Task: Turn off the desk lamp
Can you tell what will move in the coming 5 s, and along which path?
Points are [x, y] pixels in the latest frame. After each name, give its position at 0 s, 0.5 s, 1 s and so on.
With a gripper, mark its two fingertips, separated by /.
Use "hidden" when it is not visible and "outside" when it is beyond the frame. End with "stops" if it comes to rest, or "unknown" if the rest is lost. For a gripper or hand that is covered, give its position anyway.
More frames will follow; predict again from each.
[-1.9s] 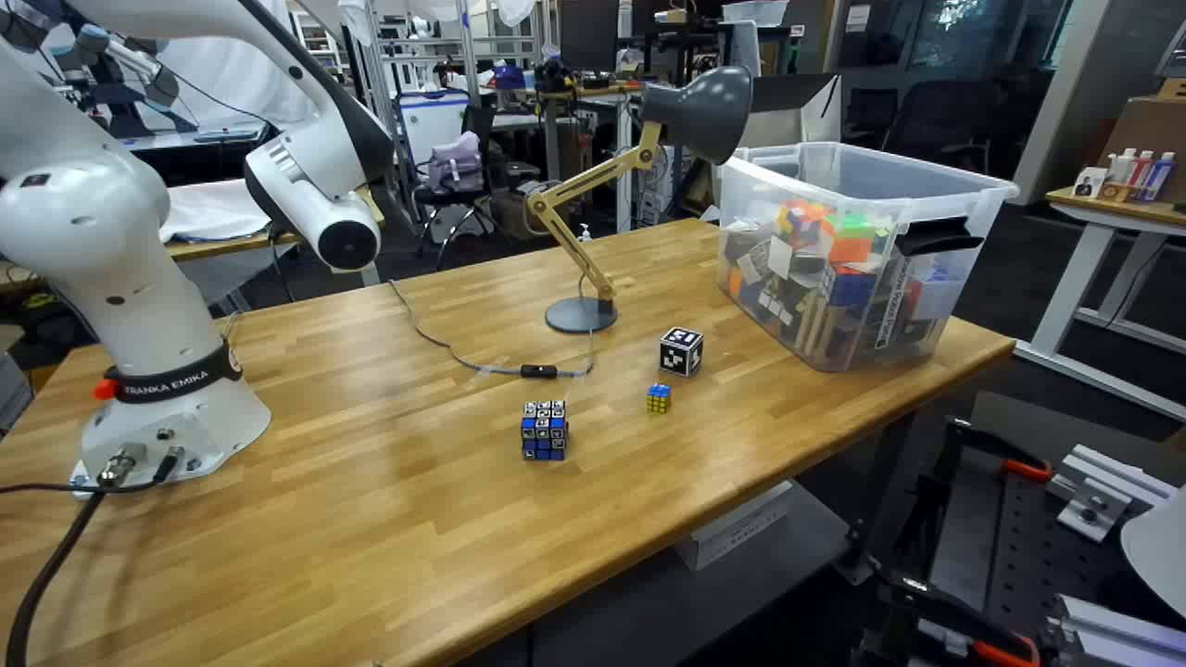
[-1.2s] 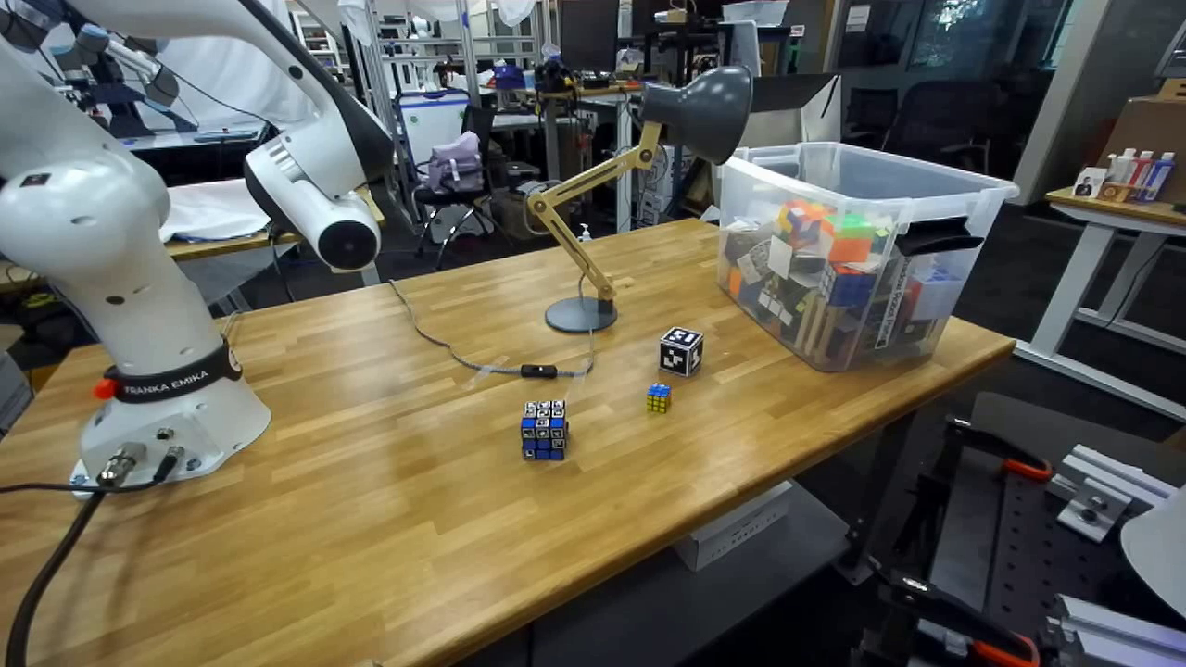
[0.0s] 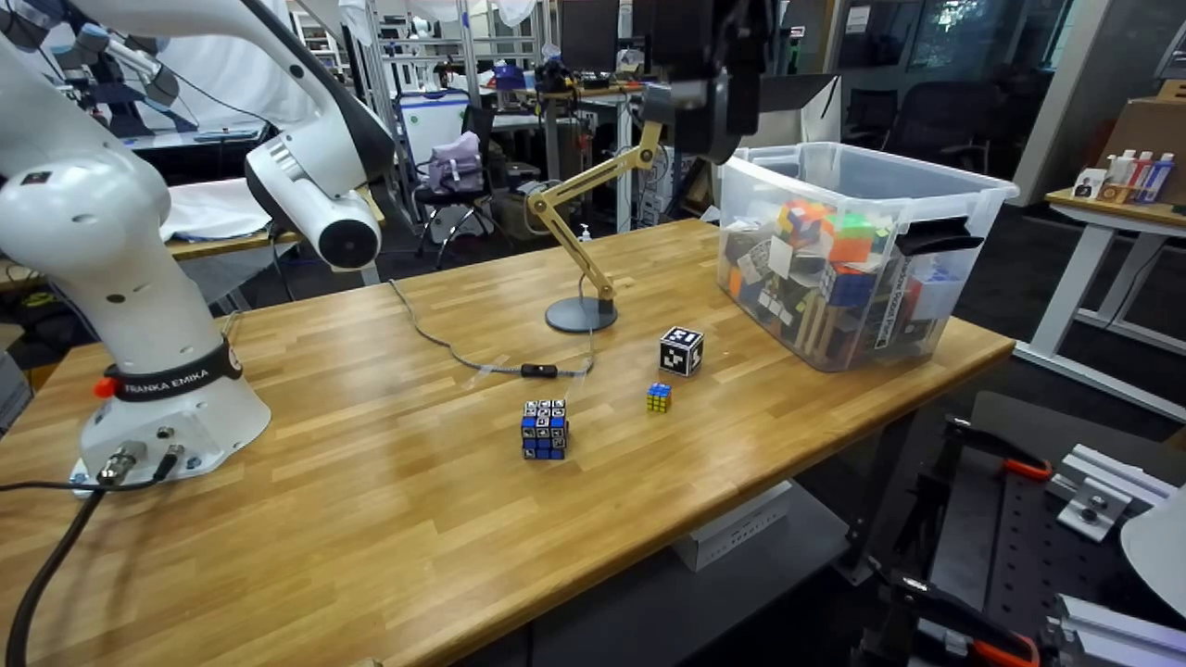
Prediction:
gripper: [734, 133]/[694, 151] [713, 151]/[667, 170] [700, 153]/[651, 171] [642, 192]/[587, 210] [605, 220]/[554, 245] [603, 219]/[552, 244] [609, 229]/[561, 255] [584, 271]/[538, 298] [569, 275]/[523, 301] [569, 274]/[523, 300] [564, 287]/[526, 314]

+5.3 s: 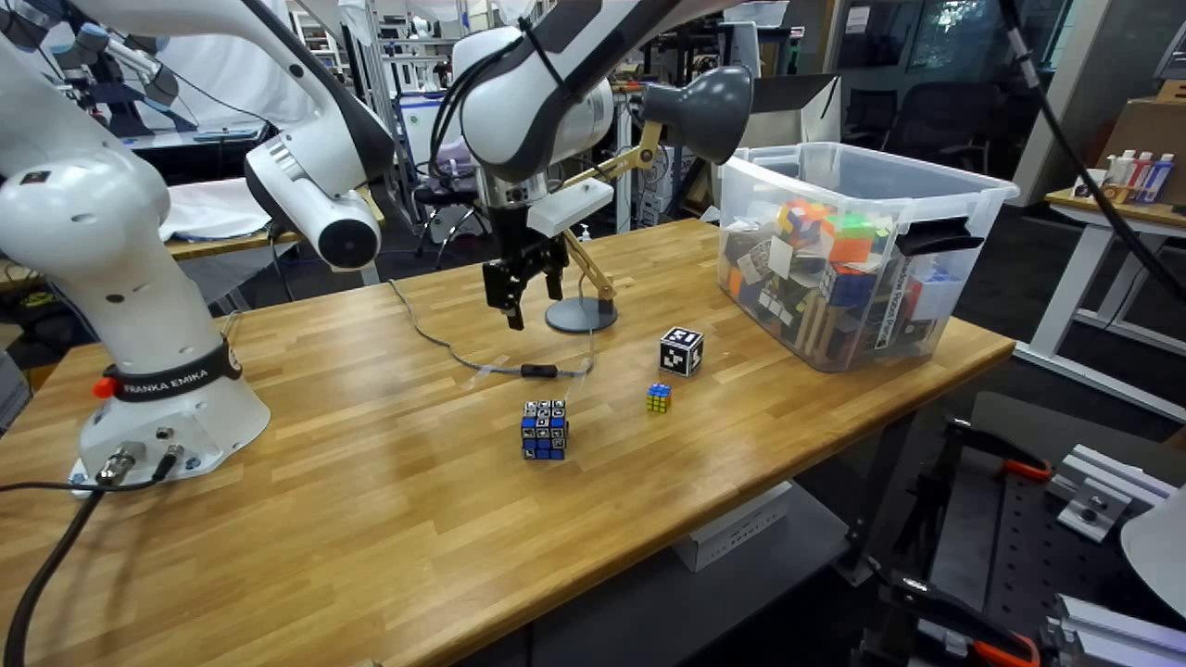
gripper: [553, 299]/[519, 327] [551, 304]/[518, 333] [552, 306]/[519, 335] [559, 317]/[522, 344] [550, 333]/[528, 347] [532, 339]/[531, 339] [518, 342]/[518, 342] [524, 352]/[523, 352] [527, 357]/[526, 357] [528, 359]/[527, 359] [536, 366]/[535, 366]

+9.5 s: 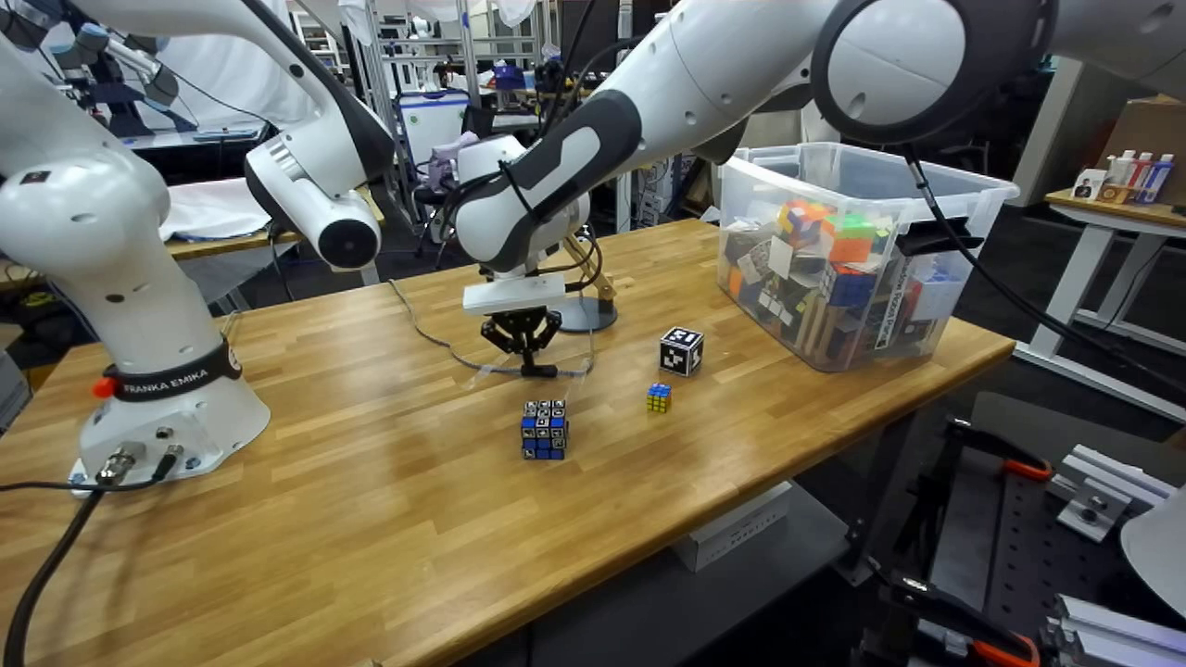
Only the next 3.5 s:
gripper: [531, 368]/[531, 368] [532, 369]/[532, 369] [523, 360]/[522, 361] [493, 324]/[492, 324] [490, 291]/[490, 291] [540, 259]/[539, 259] [579, 227]/[578, 227] [592, 231]/[585, 232]

